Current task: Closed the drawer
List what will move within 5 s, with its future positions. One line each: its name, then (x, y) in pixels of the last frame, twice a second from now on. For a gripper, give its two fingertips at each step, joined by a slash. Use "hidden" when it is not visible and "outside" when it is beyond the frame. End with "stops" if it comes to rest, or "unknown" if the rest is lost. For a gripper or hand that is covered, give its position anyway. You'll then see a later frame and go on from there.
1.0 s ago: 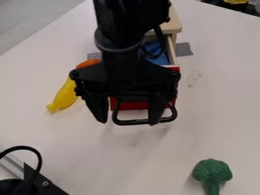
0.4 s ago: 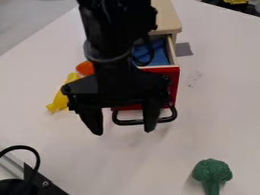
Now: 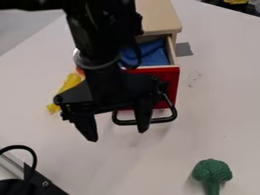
red wooden drawer with black handle: (143, 75) (143, 75) (143, 75) (143, 75) (143, 75) (143, 75) (143, 75) (143, 68) (142, 60) (141, 54) (141, 50)
black robot gripper: (93, 141)/(142, 132) (99, 141)/(143, 135) (105, 142)/(143, 137) (104, 129)/(141, 122) (103, 121)/(139, 114) (104, 115)/(140, 107) (105, 109)/(142, 101) (110, 100)/(145, 91) (114, 90)/(148, 80) (115, 84)/(148, 75) (116, 79)/(149, 70)

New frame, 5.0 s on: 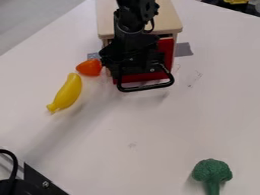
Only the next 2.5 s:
red wooden drawer with black handle: (141, 50) (140, 46) (139, 44) stops
black robot gripper: (116, 79)/(149, 70) (119, 72)/(151, 64) (119, 71)/(152, 62) (117, 80)/(151, 74) (124, 80)/(165, 79) (131, 79)/(178, 84)

